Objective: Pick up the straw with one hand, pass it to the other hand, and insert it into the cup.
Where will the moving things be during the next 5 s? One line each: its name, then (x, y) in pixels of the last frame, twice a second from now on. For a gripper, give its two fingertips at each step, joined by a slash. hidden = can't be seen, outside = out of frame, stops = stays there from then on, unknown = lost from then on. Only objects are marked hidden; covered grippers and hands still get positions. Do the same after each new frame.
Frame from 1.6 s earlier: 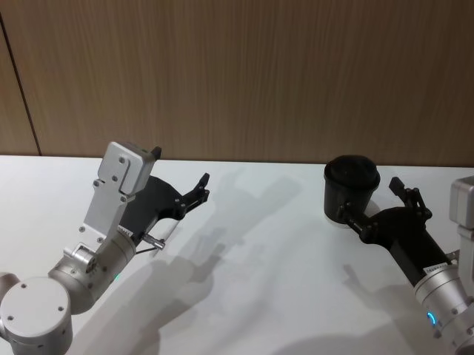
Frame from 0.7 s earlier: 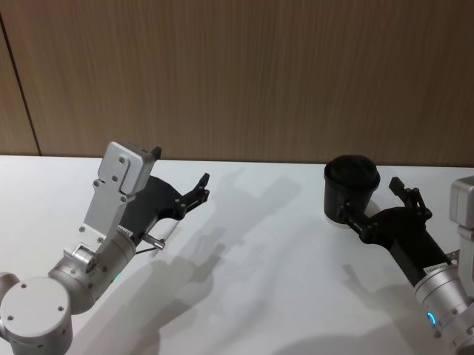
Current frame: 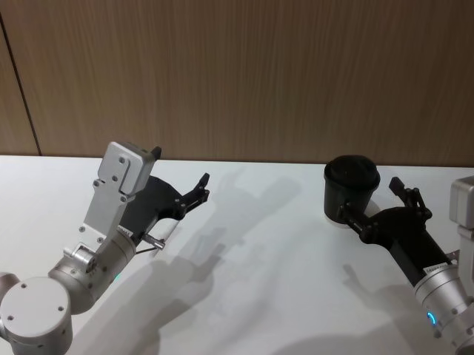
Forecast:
left gripper: (159, 148)/(207, 175) (155, 153)/(204, 178) (152, 158)/(201, 182) (148, 163)/(199, 186) (139, 176)/(188, 195) (129, 188)/(178, 205) (126, 193)/(174, 206) (130, 200)/(176, 214) (131, 209)/(176, 223) stops

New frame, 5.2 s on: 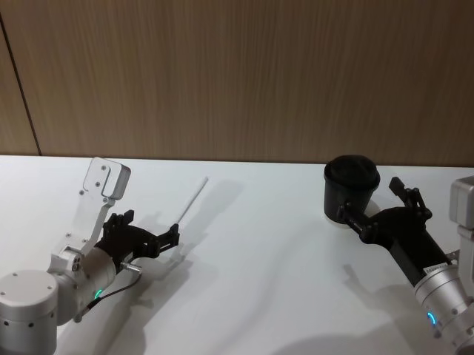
left gripper: (133, 211)/(176, 225) (133, 211)/(176, 225) (138, 212)/(181, 226) (140, 217)/(183, 229) (142, 221)/(185, 232) (143, 224)/(185, 234) (145, 224)/(184, 234) (146, 224)/(182, 233) (149, 225)/(181, 233) (151, 225)/(179, 232) (153, 226)/(177, 231)

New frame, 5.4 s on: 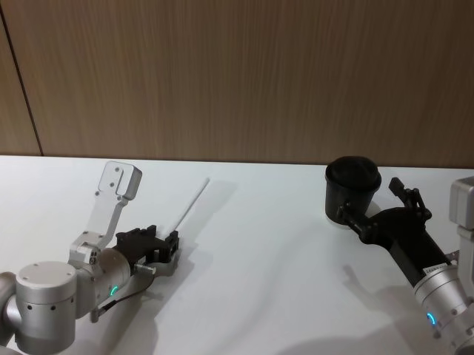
white straw: (180, 216) (180, 216) (180, 216) (180, 216) (180, 216) (179, 216) (179, 215) (188, 197) (207, 173) (228, 153) (246, 137)
left gripper: (155, 226)/(176, 231) (157, 226)/(173, 231) (159, 227)/(171, 231) (161, 228)/(169, 231) (162, 229)/(168, 231) (163, 230)/(167, 231) (164, 230)/(167, 231) (170, 214)/(174, 216) (184, 191)/(188, 194) (200, 171)/(205, 175) (214, 155)/(219, 160)

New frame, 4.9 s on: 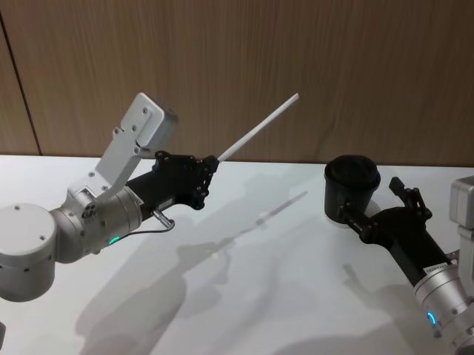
white straw: (245, 138) (251, 132) stops
left gripper: (213, 157)/(218, 161) (218, 150)/(222, 155) stops
right gripper: (341, 208)/(393, 179) (341, 208)/(393, 179) (341, 208)/(393, 179) (339, 199)/(389, 174) (336, 180)/(382, 162) (324, 159)/(365, 154) (311, 142)/(347, 147) (294, 136)/(329, 143) (276, 130)/(310, 140) (262, 125)/(295, 137) (255, 120)/(284, 135)

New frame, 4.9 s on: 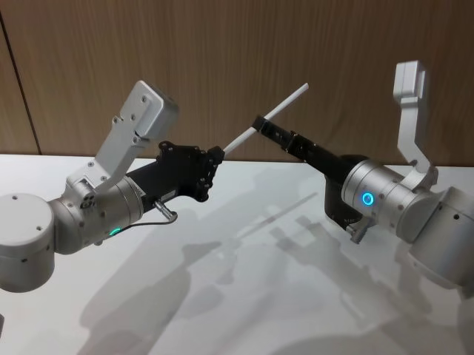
right gripper: (256, 121)/(285, 135) (252, 118)/(278, 134) (248, 116)/(273, 133) (245, 113)/(271, 133) (243, 109)/(270, 135) (242, 105)/(269, 137) (244, 108)/(264, 132) (251, 114)/(259, 126) (256, 118)/(257, 123) (256, 118)/(257, 122) (250, 117)/(252, 121)

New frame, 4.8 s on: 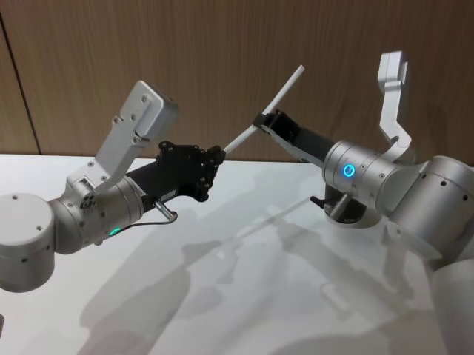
white straw: (256, 124) (245, 116) (244, 107) (269, 98) (294, 89) (316, 86) (336, 88) (354, 91) (361, 98) (362, 101) (359, 106)
left gripper: (219, 147)/(224, 152) (215, 140)/(235, 158) (206, 133)/(243, 166) stops
right gripper: (256, 118)/(257, 122) (241, 115)/(244, 118) (243, 103)/(246, 106) (268, 93)/(272, 94) (293, 83)/(298, 83) (315, 80)/(320, 79) (336, 83)/(341, 81) (354, 86)/(359, 84) (361, 92)/(366, 91) (363, 96)/(368, 95) (359, 100)/(365, 99)

